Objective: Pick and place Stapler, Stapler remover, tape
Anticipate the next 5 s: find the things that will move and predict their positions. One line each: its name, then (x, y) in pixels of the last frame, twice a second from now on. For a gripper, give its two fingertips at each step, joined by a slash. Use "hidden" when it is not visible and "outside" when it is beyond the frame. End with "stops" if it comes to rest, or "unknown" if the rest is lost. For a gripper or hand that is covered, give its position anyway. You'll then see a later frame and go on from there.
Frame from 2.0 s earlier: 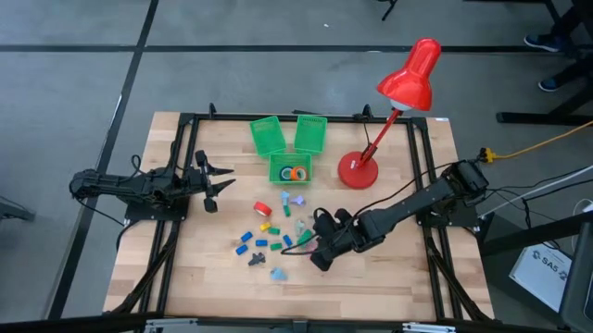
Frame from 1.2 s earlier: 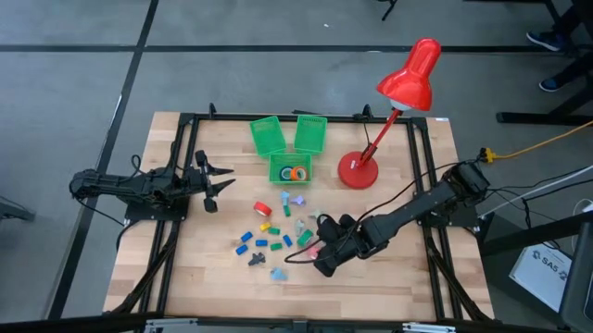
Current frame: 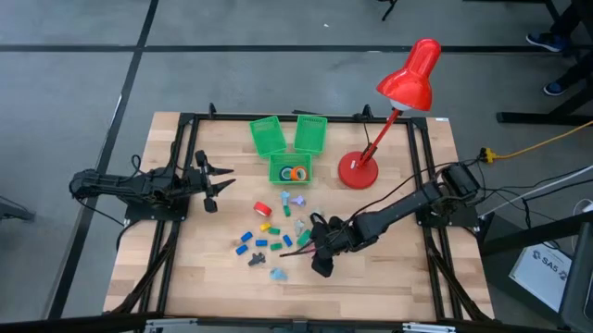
pink tape roll: (312, 248) hidden hidden hidden (299, 172) stops
robot's right gripper: (313, 258)/(319, 244) (313, 247)/(316, 242) (307, 224)/(311, 220) (298, 179)/(304, 178) (298, 166)/(306, 165) (294, 182)/(302, 180) (293, 208)/(302, 205) (297, 229)/(310, 225) (298, 235)/(312, 233) (296, 233)/(311, 232) (299, 233)/(307, 232)

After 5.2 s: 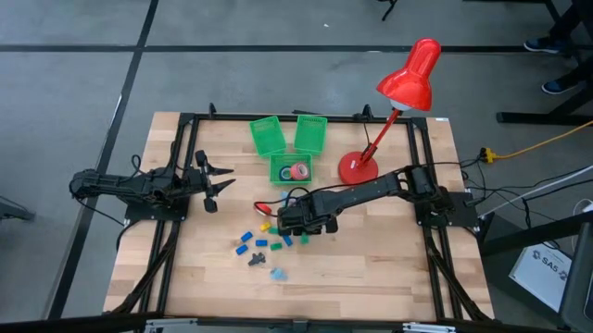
green tape roll: (304, 236) hidden hidden hidden hidden hidden hidden (286, 170) stops
robot's right gripper: (299, 232)/(305, 232) (298, 226)/(304, 227) (297, 214)/(303, 215) (294, 182)/(301, 182) (278, 161)/(285, 161) (283, 171)/(292, 171) (273, 180)/(288, 177) (264, 209)/(275, 194) (259, 215)/(269, 199) (261, 222)/(269, 205) (261, 211)/(271, 197)

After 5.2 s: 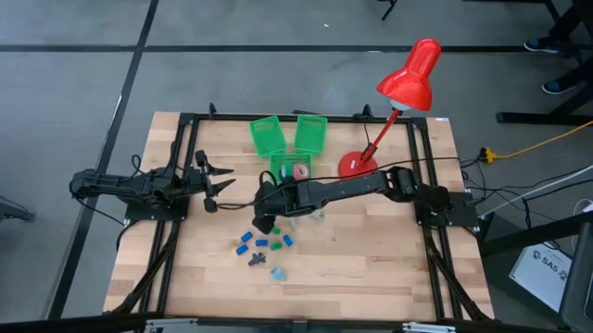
red tape roll: hidden hidden hidden hidden hidden (262, 204) hidden hidden (279, 170) (274, 169) (273, 168)
robot's right gripper: (261, 210)/(272, 197) (262, 212)/(273, 198) (263, 213)/(273, 200) (262, 216)/(270, 201) (258, 210)/(269, 198) (260, 214)/(269, 201) (264, 211)/(272, 202) (267, 207)/(271, 203) (274, 183)/(280, 181) (282, 172)/(290, 173) (281, 182)/(287, 182)

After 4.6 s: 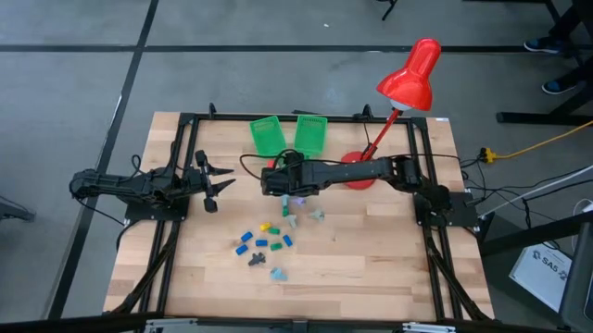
robot's right gripper: (282, 173)/(289, 174) (280, 186)/(287, 186) (284, 190)/(290, 189) (282, 190)/(289, 189) (277, 194)/(283, 192) (266, 189)/(272, 186) (261, 193)/(266, 188) (259, 200)/(263, 195) (261, 206)/(265, 200) (261, 203)/(265, 197) (277, 207)/(283, 203)

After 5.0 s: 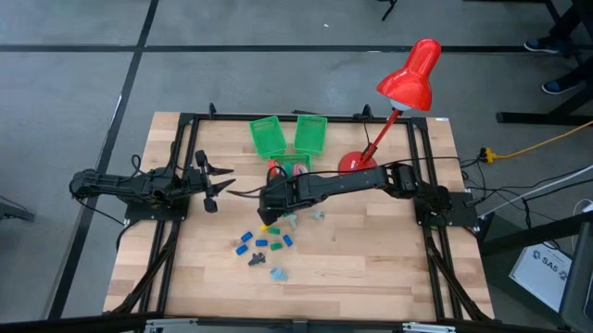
robot's right gripper: (276, 206)/(282, 202) (281, 214)/(287, 212) (281, 219)/(288, 216) (286, 218)/(296, 212) (282, 219)/(297, 212) (284, 217)/(299, 210) (290, 225)/(303, 216) (285, 226)/(297, 216) (286, 225)/(296, 218) (284, 223)/(286, 221) (282, 224)/(286, 222)

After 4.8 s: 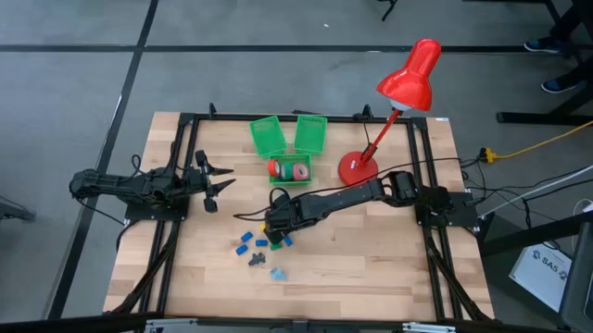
robot's right gripper: (283, 223)/(287, 221) (279, 213)/(281, 211) (273, 207)/(275, 204) (272, 206)/(274, 204) (269, 204)/(271, 202) (280, 183)/(282, 182) (299, 149)/(301, 148) (307, 139)/(312, 138) (307, 147)/(309, 146) (311, 165)/(311, 165) (310, 201)/(310, 201)

